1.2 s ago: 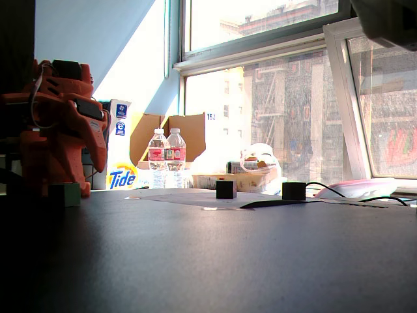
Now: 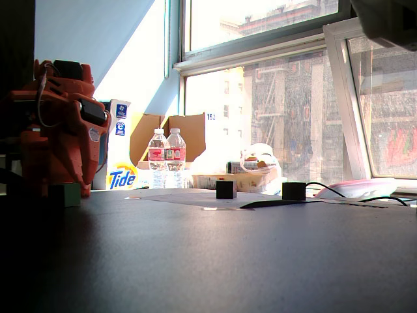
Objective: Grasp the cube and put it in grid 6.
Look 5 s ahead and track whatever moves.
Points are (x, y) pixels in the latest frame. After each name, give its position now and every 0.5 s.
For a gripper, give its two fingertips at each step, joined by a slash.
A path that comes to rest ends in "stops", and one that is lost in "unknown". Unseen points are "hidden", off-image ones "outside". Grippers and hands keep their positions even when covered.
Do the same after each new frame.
green cube: (65, 195) (65, 195) (65, 195) (65, 195) (65, 195) (61, 195) (63, 186) (129, 157) (184, 180) (188, 192) (189, 192)
orange robot gripper: (87, 194)/(89, 188) (87, 191)/(90, 186) (90, 174)/(93, 170) (73, 153)/(81, 151) (43, 168)/(68, 162) (41, 197)/(85, 186) (51, 195)/(76, 195) (119, 169)/(143, 167) (173, 190)/(195, 190) (176, 199)/(206, 200) (178, 175)/(219, 174)

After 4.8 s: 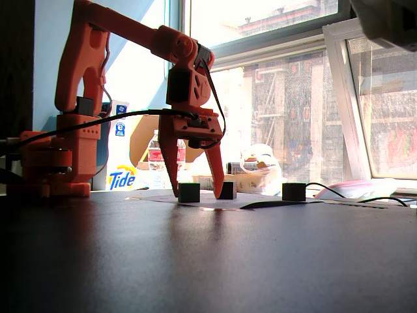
orange robot gripper: (177, 198)/(218, 199) (179, 140)/(221, 138) (107, 185)/(118, 182) (97, 164)/(100, 160) (94, 165)/(97, 160) (90, 174)/(93, 169) (87, 181)/(89, 177) stops

